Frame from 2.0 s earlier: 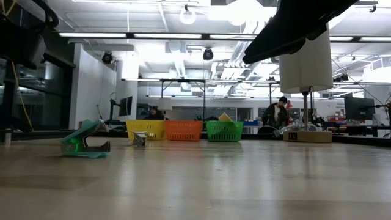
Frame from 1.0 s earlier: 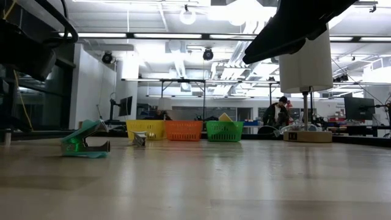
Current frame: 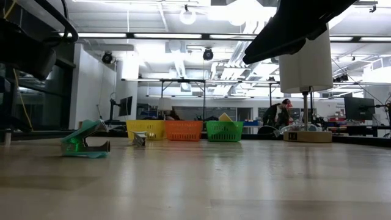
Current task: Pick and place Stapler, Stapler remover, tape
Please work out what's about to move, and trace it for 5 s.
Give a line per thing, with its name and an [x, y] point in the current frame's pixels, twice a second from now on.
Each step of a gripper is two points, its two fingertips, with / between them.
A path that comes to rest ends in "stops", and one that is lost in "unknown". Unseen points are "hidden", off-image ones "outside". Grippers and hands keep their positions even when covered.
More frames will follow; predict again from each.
yellow tape roll: hidden [6, 146] [65, 132] [132, 112] [169, 93] [178, 97] [180, 107] [183, 116] [183, 117] [182, 120] [183, 134]
robot's left gripper: outside outside [61, 134]/[58, 135] [127, 115]/[127, 115] [167, 92]/[167, 92] [176, 91]/[176, 91] [178, 98]/[178, 98] [179, 118]/[179, 118] [179, 118]/[179, 119] [179, 117]/[179, 119] [180, 111]/[176, 114]
robot's right gripper: [246, 55]/[244, 61] [246, 55]/[244, 61] [246, 55]/[244, 61] [246, 54]/[245, 62] [243, 55]/[245, 62] [242, 57]/[244, 62] [239, 58]/[243, 60] [238, 64]/[242, 66] [239, 66]/[243, 67] [240, 68]/[244, 69] [241, 68]/[244, 70]

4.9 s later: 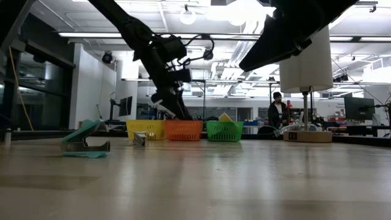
small metal staple remover: [139, 139] [139, 139] [139, 139] [139, 139] [139, 139] [139, 139] [139, 139] [138, 137] [138, 132] [139, 124] [142, 119]
robot's left gripper: [183, 113]/[181, 117] [168, 104]/[158, 106] [166, 100]/[149, 102] [158, 113]/[139, 115] [153, 134]/[134, 135] [150, 141]/[131, 142] [146, 142]/[130, 143] [144, 142]/[129, 142] [147, 128]/[133, 128] [146, 120]/[135, 121] [141, 115]/[131, 116]
robot's right gripper: [241, 68]/[244, 69] [245, 73]/[248, 74] [245, 73]/[248, 73] [244, 72]/[247, 73] [244, 72]/[247, 73] [244, 72]/[247, 73] [244, 72]/[247, 73] [244, 72]/[247, 73] [244, 72]/[247, 73] [245, 73]/[248, 74] [247, 75]/[250, 75]

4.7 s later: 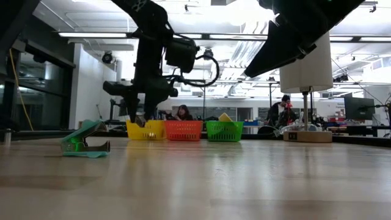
small metal staple remover: [140, 120] [143, 117] [146, 114] [147, 117] [148, 123] [148, 128] [148, 134] stops
robot's left gripper: [143, 120]/[132, 120] [142, 112]/[132, 113] [147, 108]/[139, 111] [145, 118]/[141, 121] [149, 125]/[149, 126] [149, 124]/[149, 126] [149, 107]/[147, 108] [138, 96]/[129, 94] [117, 106]/[103, 103] [89, 126]/[69, 126] [89, 125]/[66, 128]
robot's right gripper: [246, 74]/[249, 75] [247, 75]/[250, 76] [247, 75]/[250, 76] [247, 75]/[250, 76] [247, 75]/[250, 76] [247, 75]/[250, 76] [248, 76]/[251, 77] [248, 76]/[251, 77] [254, 81]/[256, 83] [260, 83]/[262, 85] [262, 80]/[264, 83]

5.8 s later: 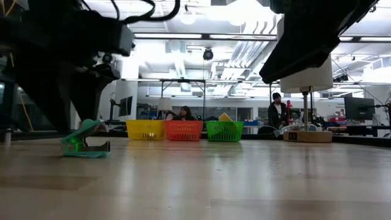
teal stapler: [86, 140] [87, 140] [91, 140] [162, 138] [178, 139] stops
robot's left gripper: [92, 125]/[70, 128] [98, 136]/[77, 140] [104, 134]/[89, 138] [101, 135]/[99, 135] [118, 128]/[113, 130] [156, 108]/[157, 106] [137, 122]/[134, 125] [135, 120]/[121, 132] [145, 114]/[129, 128] [146, 117]/[128, 131] [141, 133]/[121, 149]
robot's right gripper: [262, 76]/[264, 81] [259, 73]/[261, 78] [258, 72]/[261, 78] [258, 72]/[261, 78] [258, 72]/[261, 78] [258, 72]/[261, 78] [253, 74]/[256, 81] [216, 83]/[224, 92] [204, 136]/[213, 137] [190, 132]/[201, 136] [183, 146]/[198, 142]

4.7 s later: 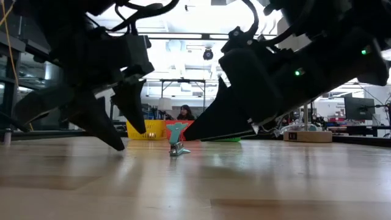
teal stapler: [178, 139] [178, 139] [178, 139] [178, 139] [176, 140] [174, 141] [177, 137] [181, 133] hidden [184, 89] [183, 91]
robot's left gripper: [143, 129]/[123, 145] [140, 134]/[121, 149] [139, 135]/[120, 150] [139, 135]/[120, 150] [138, 136]/[119, 151] [137, 137]/[118, 151] [137, 137]/[117, 151] [123, 140]/[102, 154] [118, 127]/[103, 142] [143, 91]/[135, 109] [168, 59]/[160, 81]
robot's right gripper: [187, 137]/[200, 138] [183, 150]/[199, 144] [177, 150]/[188, 144] [172, 144]/[183, 139] [150, 158]/[164, 148] [152, 162]/[163, 152] [152, 158]/[163, 152] [160, 138]/[170, 135] [166, 119]/[174, 118] [162, 88]/[171, 97] [163, 89]/[170, 100]

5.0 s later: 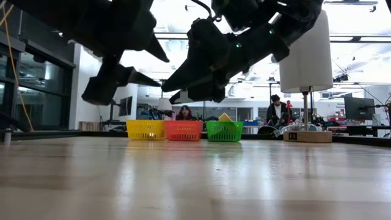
teal stapler: [183, 92] [180, 83] [179, 74] [178, 65] [178, 56] [178, 58] [178, 63] [177, 81] [155, 96] [147, 114] [147, 124]
robot's left gripper: [167, 60]/[159, 82] [174, 61]/[164, 83] [182, 57]/[172, 79] [188, 51]/[179, 73] [186, 57]/[182, 67] [186, 56]/[182, 65] [184, 52]/[180, 61] [172, 79]/[169, 85] [151, 98]/[150, 102] [143, 113]/[143, 116] [141, 117]/[142, 119]
robot's right gripper: [163, 90]/[170, 101] [162, 79]/[164, 94] [162, 48]/[160, 67] [161, 36]/[157, 57] [161, 33]/[156, 55] [164, 31]/[160, 53] [194, 27]/[191, 43] [232, 58]/[236, 61] [238, 65]/[243, 67] stops

